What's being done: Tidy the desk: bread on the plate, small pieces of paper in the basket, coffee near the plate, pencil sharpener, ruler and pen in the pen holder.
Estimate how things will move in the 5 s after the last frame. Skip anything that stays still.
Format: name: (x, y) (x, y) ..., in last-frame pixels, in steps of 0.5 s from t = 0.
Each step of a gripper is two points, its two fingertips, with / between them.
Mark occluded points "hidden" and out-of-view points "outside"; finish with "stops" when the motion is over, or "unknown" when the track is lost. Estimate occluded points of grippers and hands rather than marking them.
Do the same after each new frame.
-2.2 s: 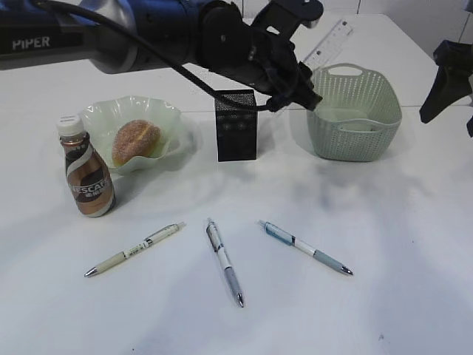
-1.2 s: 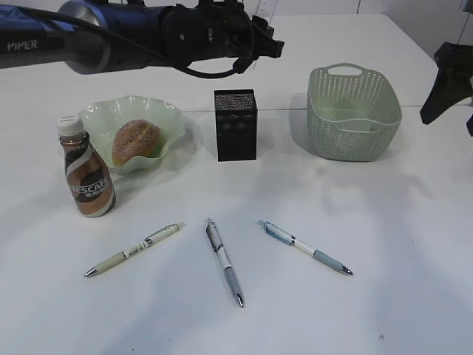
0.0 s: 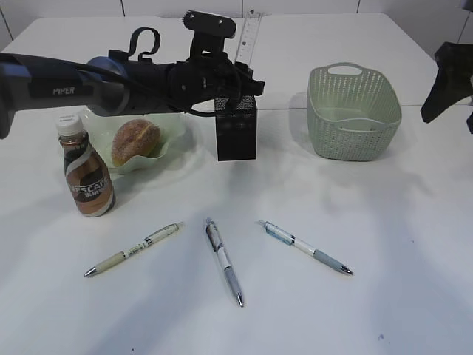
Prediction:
clear plastic ruler: (244, 56) (244, 57) (245, 59) (244, 60) (243, 63) (245, 69) (233, 102) (231, 108) (229, 112) stops
robot's left gripper: (235, 69)/(249, 71) (235, 72)/(249, 74) (236, 73)/(250, 76) (236, 74)/(250, 76) (235, 76)/(249, 78) (236, 84)/(250, 86) (233, 84)/(254, 87) (232, 80)/(254, 83) (218, 43)/(241, 45) (196, 33)/(219, 39) (145, 44)/(169, 48)
robot's right gripper: (427, 117)/(468, 127) (427, 116)/(467, 126) (427, 116)/(467, 126) (427, 116)/(467, 125) (427, 115)/(467, 125) (427, 115)/(467, 124) (427, 115)/(467, 124) (427, 115)/(467, 124) (427, 117)/(467, 125) (422, 117)/(461, 125) (412, 113)/(449, 122)

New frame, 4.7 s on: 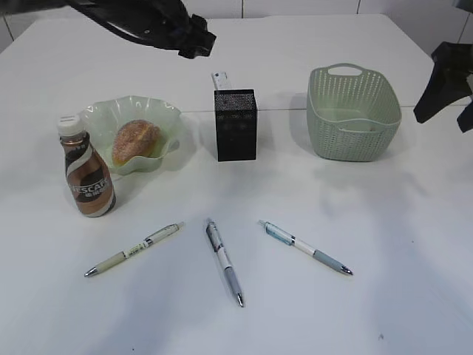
robot's left gripper: (184, 38)/(207, 45) (120, 42)/(147, 45) (31, 45)/(62, 46) (6, 22)/(38, 24) (2, 18)/(34, 20) outside/(31, 20) outside/(29, 20) outside/(28, 20) outside/(27, 20) outside/(23, 20) outside/(23, 20)
robot's right gripper: (420, 116)/(459, 125) (393, 116)/(430, 124) (339, 141)/(375, 137) (323, 168)/(352, 154) (301, 232)/(324, 212) (302, 240)/(322, 217) (295, 238)/(314, 215) (291, 249)/(307, 223) (292, 260)/(308, 233) (291, 259)/(307, 233) (296, 250)/(302, 238)

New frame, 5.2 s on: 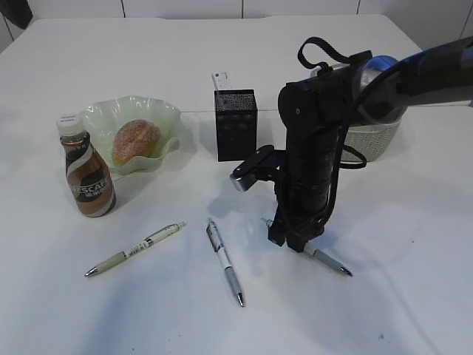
blue and white pen: (307, 248) (305, 246) (285, 206) (261, 168) (241, 136) (226, 97) (223, 55) (225, 39) (224, 62) (225, 76) (228, 88)
robot's right gripper: (297, 247)/(300, 242) (298, 246)/(302, 242) (275, 202)/(279, 199) (253, 156)/(258, 153) (234, 136)/(239, 134) (223, 98)/(228, 96) (219, 53)/(225, 50) (225, 36)/(231, 33) (224, 56)/(230, 53) (225, 64)/(230, 62) (231, 68)/(237, 66)

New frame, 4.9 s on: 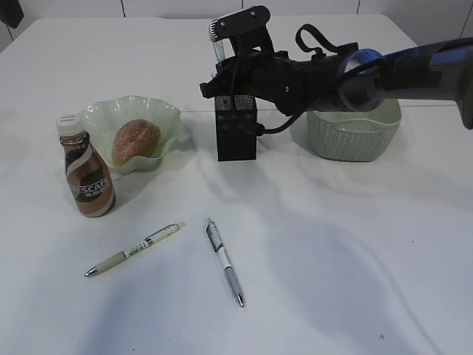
blue and white pen: (225, 78) (239, 115) (240, 116) (241, 116) (241, 116) hidden hidden hidden hidden hidden hidden
robot's left gripper: outside/(14, 19) outside/(14, 19) outside/(14, 19) outside/(14, 19) outside/(17, 20) outside/(18, 17) outside/(25, 13) outside/(25, 13) outside/(24, 13) stops
robot's right gripper: (227, 69)/(233, 67) (233, 75)/(245, 71) (228, 95)/(248, 90) (230, 91)/(251, 86) (252, 149)/(275, 145) (224, 178)/(255, 172) (216, 204)/(248, 198) (202, 228)/(235, 222) (214, 243)/(246, 236) (208, 250)/(240, 239) (210, 255)/(241, 243)

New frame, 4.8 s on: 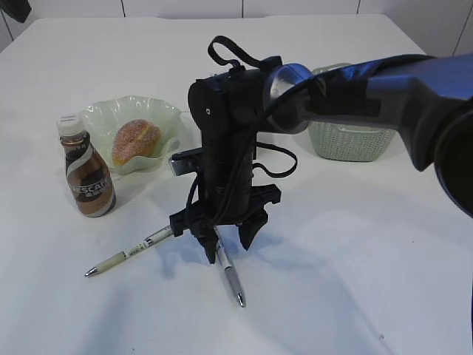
grey and white pen: (225, 262) (225, 262) (230, 262) (233, 261) (226, 206) (218, 148) (218, 84) (223, 55) (234, 50) (232, 47) (227, 46)
robot's right gripper: (212, 256)/(242, 245) (210, 258)/(240, 246) (220, 259)/(244, 249) (227, 257)/(233, 255) (202, 217)/(208, 215) (200, 160)/(206, 158) (216, 76)/(223, 74) (224, 55)/(230, 52) (238, 46)/(244, 43) (237, 29)/(242, 27) (228, 48)/(233, 46)

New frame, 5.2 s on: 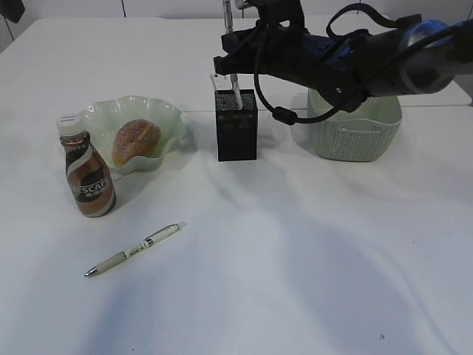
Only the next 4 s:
grey and white pen: (231, 44) (227, 49) (230, 62) (231, 68) (229, 82) (227, 97) (225, 112) stops
robot's left gripper: outside/(15, 13) outside/(15, 13) outside/(15, 13) outside/(15, 13) outside/(15, 13) outside/(15, 13) outside/(16, 13) (21, 11)/(48, 15) (62, 14)/(90, 20)
robot's right gripper: (231, 44)/(236, 42) (228, 43)/(232, 42) (230, 60)/(235, 58) (231, 68)/(236, 66) (229, 69)/(242, 64) (228, 71)/(245, 66) (256, 68)/(275, 63) (306, 80)/(328, 76) (299, 88)/(324, 87)

